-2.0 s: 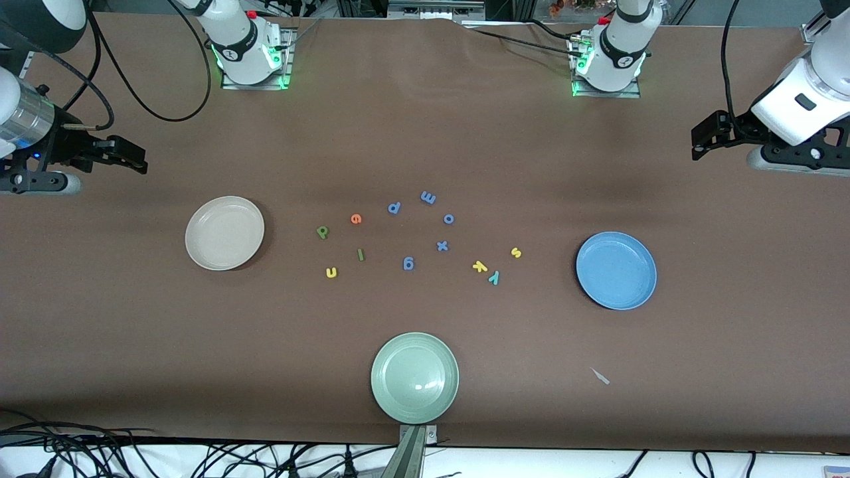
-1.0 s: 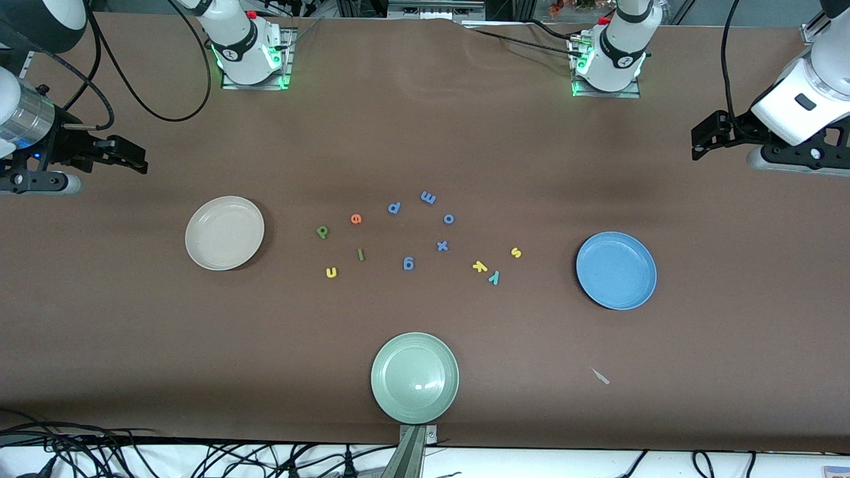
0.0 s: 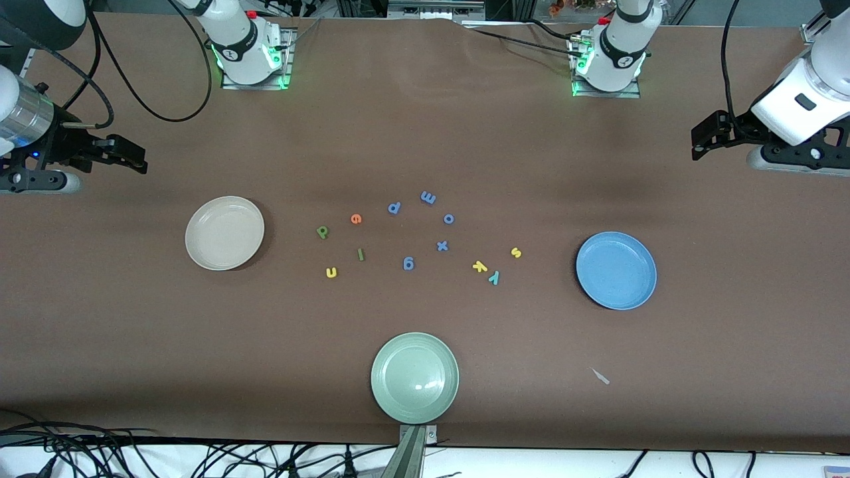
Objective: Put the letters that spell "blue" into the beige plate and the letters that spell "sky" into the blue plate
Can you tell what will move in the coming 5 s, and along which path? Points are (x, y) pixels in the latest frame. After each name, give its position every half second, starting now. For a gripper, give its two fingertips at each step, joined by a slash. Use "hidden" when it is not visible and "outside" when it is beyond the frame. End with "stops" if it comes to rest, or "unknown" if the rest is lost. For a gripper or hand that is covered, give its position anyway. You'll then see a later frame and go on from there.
robot's left gripper: (695, 156)/(750, 160) (695, 156)/(750, 160) (695, 156)/(750, 160) (695, 156)/(750, 160) (695, 156)/(750, 160) (695, 156)/(750, 160) (674, 159)/(727, 165) (587, 218)/(632, 231) (538, 258)/(578, 263) (504, 269)/(537, 257) (501, 263)/(523, 250)
robot's right gripper: (93, 168)/(143, 169) (93, 168)/(143, 169) (94, 168)/(144, 169) (98, 170)/(148, 171) (99, 172)/(148, 173) (99, 172)/(148, 173) (99, 173)/(148, 173) (130, 195)/(177, 192) (224, 227)/(265, 217) (267, 242)/(304, 232) (287, 236)/(321, 227)

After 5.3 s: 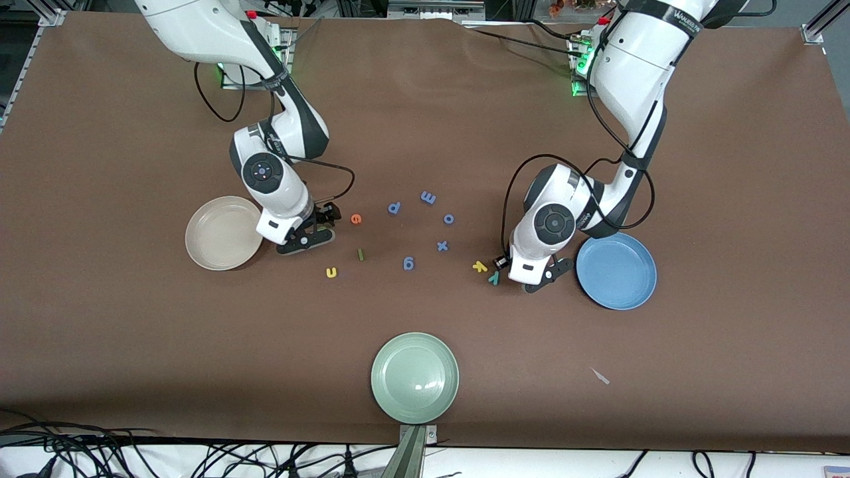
green letter b: (323, 232) (323, 232) hidden hidden hidden hidden hidden (239, 251) stops
robot's left gripper: (502, 262)/(519, 251) (507, 258)/(514, 254) (519, 257)/(526, 253) (576, 259)/(584, 256) (609, 264)/(618, 263) (602, 265)/(626, 262) (549, 262)/(586, 262) (487, 268)/(521, 274) (491, 271)/(517, 277) (489, 276)/(514, 282) (495, 280)/(504, 282)
robot's right gripper: (298, 234)/(330, 224) (305, 236)/(335, 226) (317, 234)/(326, 231) (297, 241)/(308, 238) (237, 245)/(248, 242) (220, 248)/(244, 242) (248, 256)/(285, 249) (295, 267)/(331, 263) (308, 278)/(343, 275) (318, 273)/(348, 271) (327, 274)/(337, 273)

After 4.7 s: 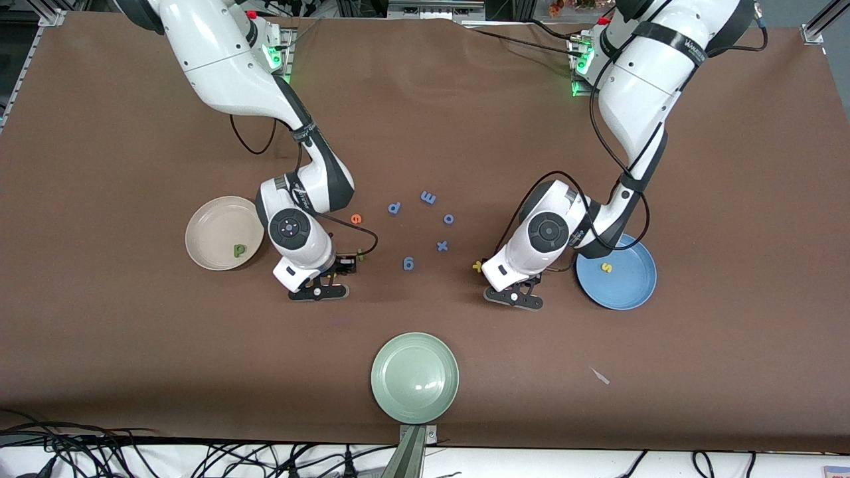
robot's left gripper: (490, 277)/(512, 282) (495, 280)/(504, 282) (526, 281)/(536, 283) (600, 276)/(610, 280) (586, 266)/(605, 273) (549, 267)/(587, 267) (491, 274)/(521, 257) (467, 275)/(487, 258) (468, 271)/(482, 260) (473, 269)/(480, 263) (495, 274)/(502, 269)
robot's right gripper: (322, 273)/(345, 272) (324, 274)/(334, 273) (272, 262)/(282, 261) (225, 239)/(235, 237) (218, 238)/(243, 233) (256, 237)/(293, 234) (308, 227)/(343, 227) (332, 220)/(365, 222) (338, 217)/(368, 218) (346, 219)/(362, 220) (349, 220)/(359, 221)

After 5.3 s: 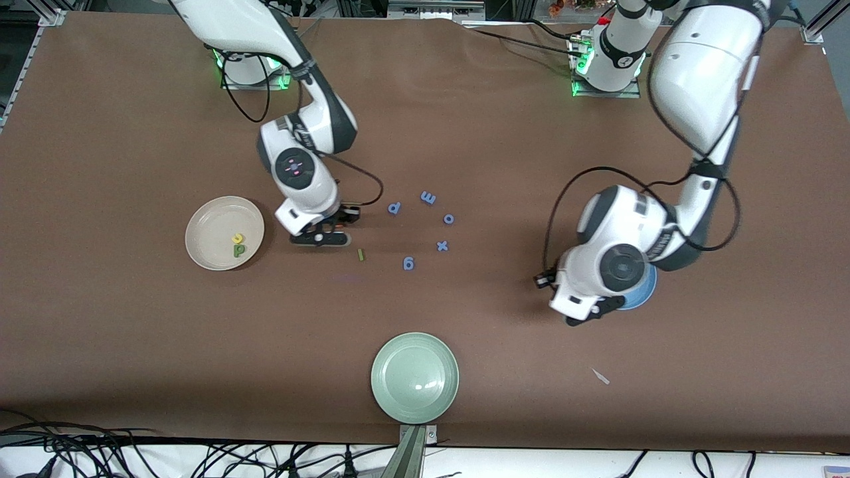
robot's left gripper: (547, 273)/(555, 269) (613, 269)/(623, 268) (628, 265)/(641, 267) (614, 261)/(652, 269) (622, 229)/(668, 237) (684, 158)/(737, 164) stops
robot's right gripper: (334, 223)/(344, 223) (255, 225)/(266, 225) (223, 228)/(242, 229) (217, 228)/(257, 229) (223, 224)/(265, 225) (208, 216)/(252, 213) (128, 196)/(175, 196) (83, 168)/(131, 171) stops

